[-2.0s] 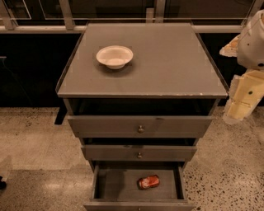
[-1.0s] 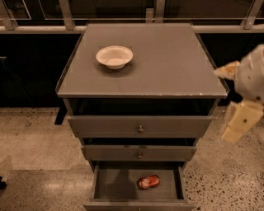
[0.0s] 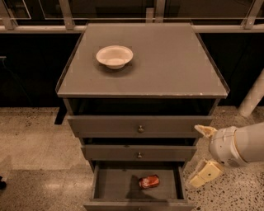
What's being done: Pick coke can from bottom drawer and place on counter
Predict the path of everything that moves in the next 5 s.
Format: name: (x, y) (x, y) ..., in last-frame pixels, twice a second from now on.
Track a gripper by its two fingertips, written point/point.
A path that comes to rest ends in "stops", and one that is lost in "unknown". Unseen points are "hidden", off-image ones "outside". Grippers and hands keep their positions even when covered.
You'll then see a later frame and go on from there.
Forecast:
robot gripper with yellow fingers: (195, 127)/(189, 185) (197, 140)/(183, 198) (196, 151)/(179, 205) (193, 159)/(176, 207) (190, 167)/(173, 209) (184, 166)/(169, 207) (174, 163)/(161, 199) (174, 164)/(161, 200) (172, 165)/(159, 200) (170, 165)/(157, 198) (167, 168)/(155, 199)

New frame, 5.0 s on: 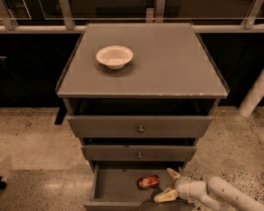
robot gripper with yellow fingers: (167, 168)/(155, 199) (161, 168)/(150, 199) (158, 166)/(148, 197) (157, 167)/(147, 197) (155, 165)/(145, 195) (154, 165)/(145, 194) (152, 163)/(144, 193) (150, 162)/(142, 191) (150, 161)/(142, 190) (151, 161)/(145, 192) (151, 164)/(145, 191)

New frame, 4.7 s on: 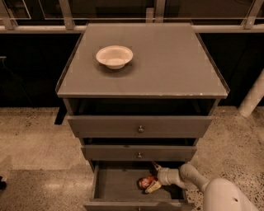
red coke can: (148, 182) (148, 182) (148, 181) (148, 179) (150, 178) (153, 178) (156, 177) (158, 176) (159, 175) (164, 174) (167, 171)
robot gripper with yellow fingers: (152, 161)/(146, 192) (151, 165)/(145, 190) (149, 168)/(145, 188) (148, 171)/(145, 186) (150, 172)/(147, 185) (154, 171)/(150, 185) (158, 171)/(153, 184) (159, 169)/(154, 182) (160, 167)/(155, 181) (165, 166)/(160, 182) (167, 162)/(162, 179)

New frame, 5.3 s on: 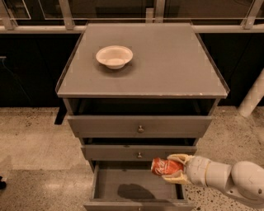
red coke can: (167, 167) (169, 166) (171, 159) (170, 146) (170, 133) (170, 118) (170, 101) (173, 83) (176, 71) (174, 70) (172, 68)
robot gripper with yellow fingers: (167, 157)/(162, 177) (169, 156)/(163, 175) (171, 150)/(165, 169) (170, 135)/(164, 157) (169, 121)/(164, 145) (168, 105)/(163, 131) (167, 88)/(163, 114) (170, 70)/(168, 95) (172, 60)/(172, 82) (172, 59)/(171, 79) (171, 57)/(169, 77)

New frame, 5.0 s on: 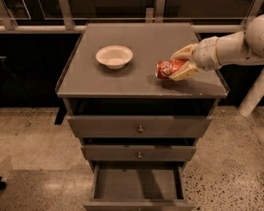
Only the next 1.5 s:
red coke can: (172, 68) (172, 67) (174, 69) (177, 72)
robot gripper with yellow fingers: (171, 57)/(169, 77) (170, 56)/(169, 76) (175, 46)/(171, 81) (179, 36)/(174, 88)

